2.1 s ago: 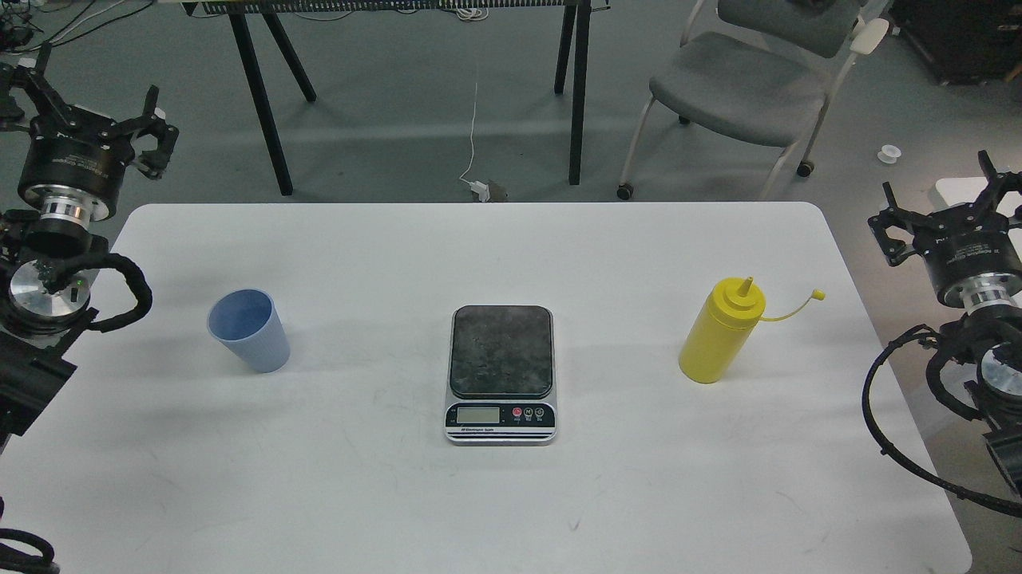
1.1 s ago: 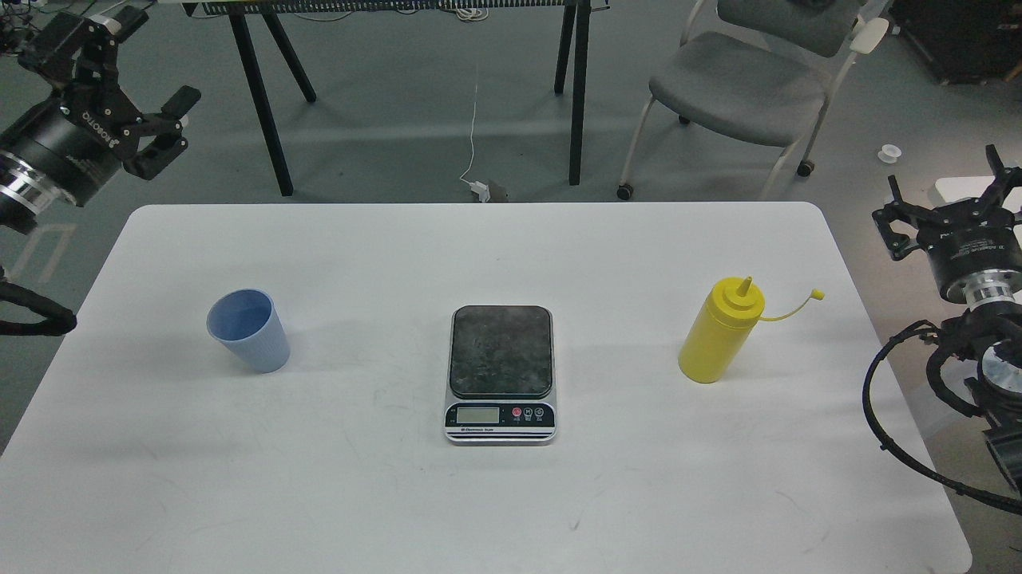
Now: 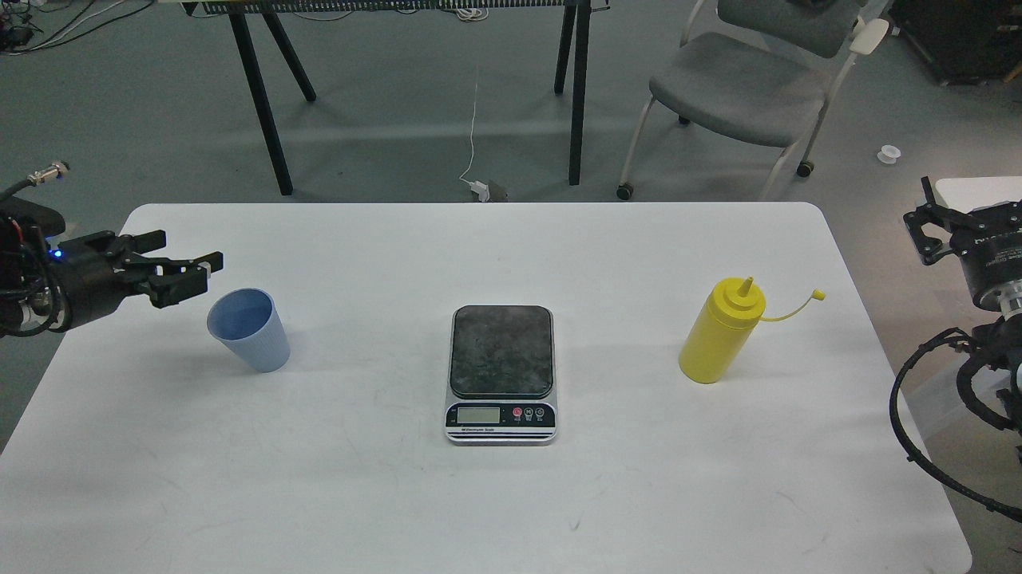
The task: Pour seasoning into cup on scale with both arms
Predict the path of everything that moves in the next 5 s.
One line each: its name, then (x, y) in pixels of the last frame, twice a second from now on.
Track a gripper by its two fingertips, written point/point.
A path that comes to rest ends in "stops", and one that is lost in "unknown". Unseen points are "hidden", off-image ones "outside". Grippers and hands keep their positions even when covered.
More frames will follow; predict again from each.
blue plastic cup: (251, 330) (251, 330) (255, 328) (286, 292) (425, 249) (517, 312) (503, 314) (500, 315) (496, 319) stops
robot's left gripper: (219, 261)/(167, 239) (262, 311)/(218, 292) (237, 300)/(234, 298) (266, 263)/(266, 263) (399, 210)/(399, 210) (515, 285)/(514, 284) (495, 278)/(493, 276) (492, 290)/(487, 285) (514, 295)/(482, 262) (481, 28)/(466, 83) outside
robot's right gripper: outside/(932, 177) outside/(946, 182) outside/(946, 187) outside/(955, 210) outside/(1002, 219) outside/(1016, 219) outside/(1015, 219) outside/(1013, 220) outside/(1017, 219) (1020, 263)/(929, 289) (876, 342)/(797, 357)

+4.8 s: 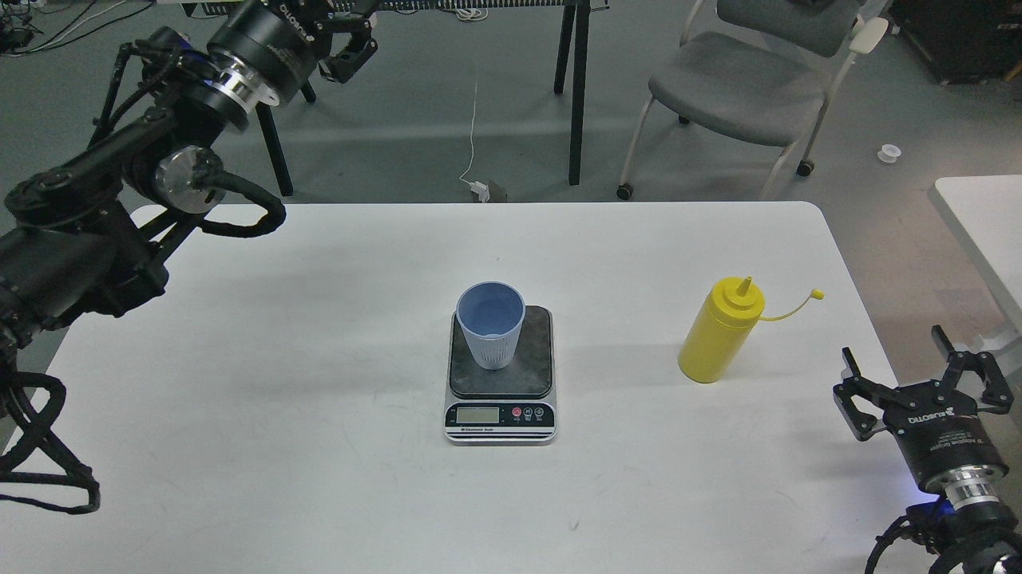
yellow squeeze bottle: (722, 330) (722, 330) (722, 330) (723, 326) (714, 286) (695, 219) (671, 152) (583, 115) (541, 143) (501, 172) (565, 148)
robot's left gripper: outside outside outside outside outside outside outside (112, 21)/(200, 68) (149, 48)/(232, 92) (169, 71)/(247, 114) (164, 75)/(242, 117)
robot's right gripper: (922, 333)/(840, 351) (814, 337)/(740, 349) (776, 336)/(707, 349) (770, 320)/(706, 333) (735, 293)/(692, 302) (761, 212)/(733, 219) (652, 108)/(637, 130) (527, 101)/(534, 118) (503, 156)/(519, 155) (455, 191)/(472, 185) (505, 157)/(518, 163)

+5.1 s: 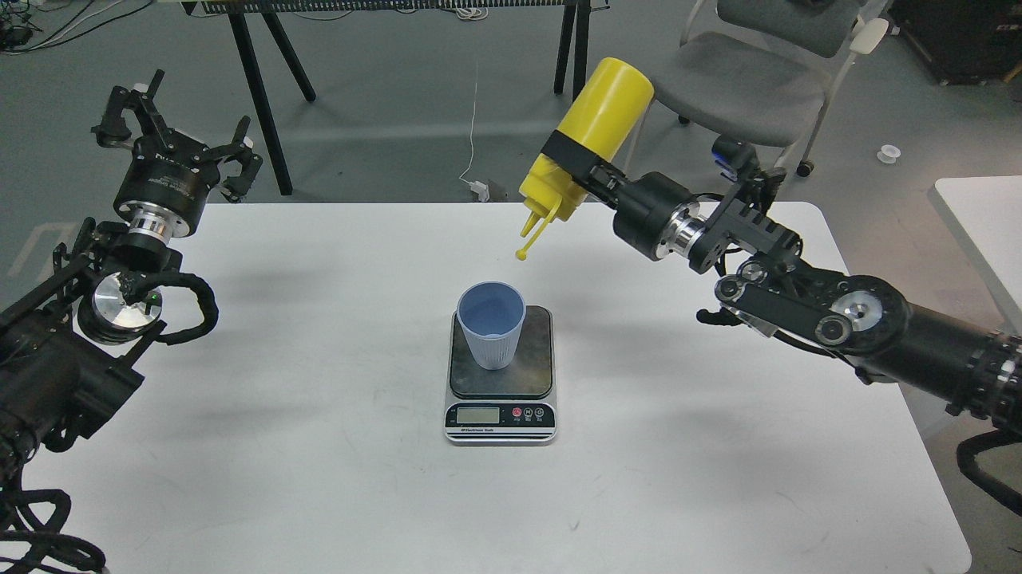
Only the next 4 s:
yellow squeeze bottle: (586, 140) (734, 147) (704, 263) (697, 312) (708, 339) (723, 343) (741, 351) stops
robot's left gripper: (165, 77)/(242, 119) (173, 80)/(249, 123) (176, 79)/(251, 123) (178, 93)/(251, 138) (184, 89)/(256, 136) (179, 90)/(251, 136) (178, 88)/(250, 135) (161, 86)/(236, 131) (128, 102)/(208, 142)
robot's right gripper: (548, 136)/(558, 147) (720, 107)/(704, 130) (689, 236)/(667, 249) (695, 281)/(670, 294) (717, 301)/(675, 323) (756, 312)/(695, 340) (805, 368)/(739, 396) (1007, 232)/(916, 269) outside/(964, 118)

